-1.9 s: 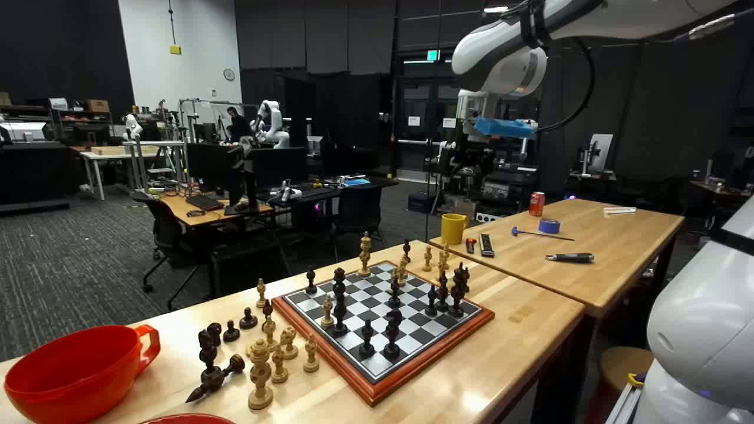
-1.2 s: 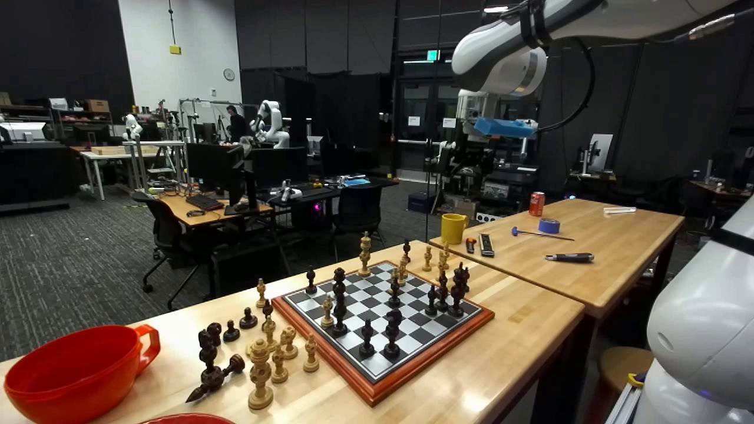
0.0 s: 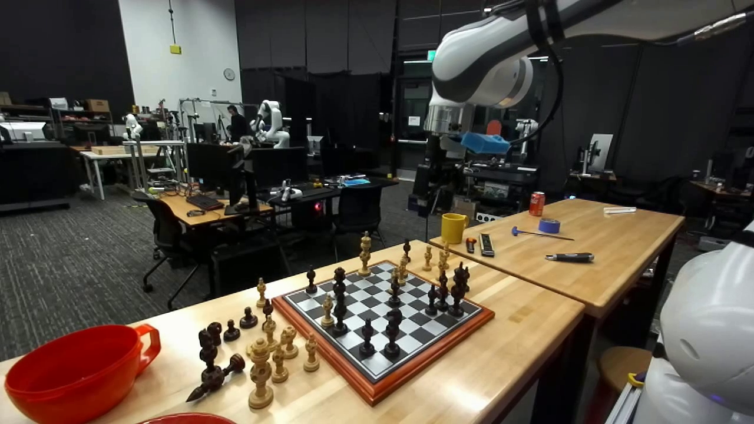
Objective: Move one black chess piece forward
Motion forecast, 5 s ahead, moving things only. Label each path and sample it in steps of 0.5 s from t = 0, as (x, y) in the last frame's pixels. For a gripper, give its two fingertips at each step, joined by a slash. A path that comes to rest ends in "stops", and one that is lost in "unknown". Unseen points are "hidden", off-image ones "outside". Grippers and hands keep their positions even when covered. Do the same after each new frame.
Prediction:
gripper: (445, 213)/(424, 219) (440, 230)/(420, 239) (437, 237)/(418, 248) (423, 255)/(403, 269) (417, 270)/(396, 285) (411, 273)/(390, 286) (410, 273)/(389, 286) (410, 276)/(390, 290) (406, 278)/(385, 290) (403, 285)/(388, 294) (398, 289)/(392, 292)

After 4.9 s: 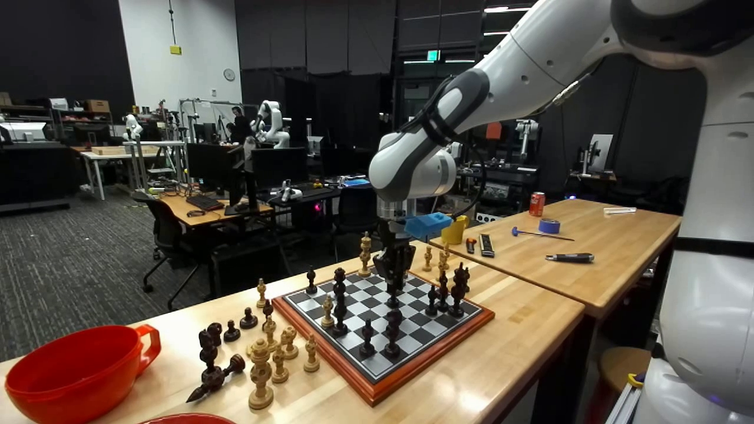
black chess pawn: (395, 293) (398, 287) (401, 290) (405, 302) (400, 309) (394, 314) (388, 317) (383, 319) (382, 323) (380, 328) (379, 330)
gripper: (398, 289)/(392, 293) (398, 284)/(393, 287) (411, 284)/(407, 288) (409, 297)/(408, 302) (403, 304)/(403, 309) (394, 305)/(394, 310) (386, 304)/(385, 310) (387, 313)/(386, 318) (386, 316)/(385, 321) (385, 320)/(384, 325) (385, 320)/(384, 327)

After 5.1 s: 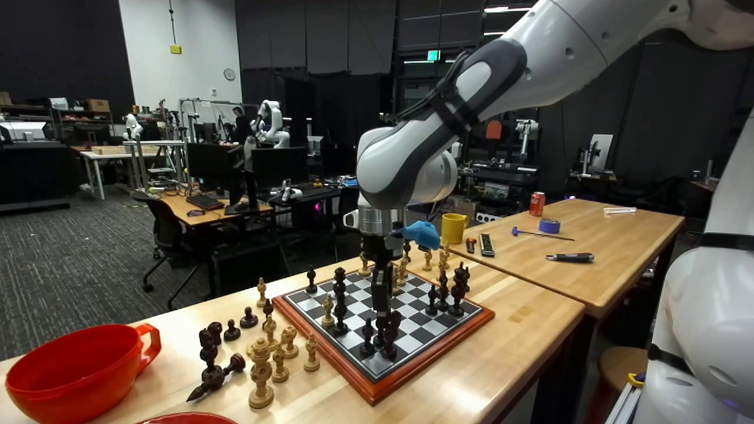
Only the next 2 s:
gripper: (386, 318)/(384, 328) (384, 312)/(381, 325) (377, 289)/(372, 300) (392, 258)/(384, 266) (426, 228)/(413, 232)

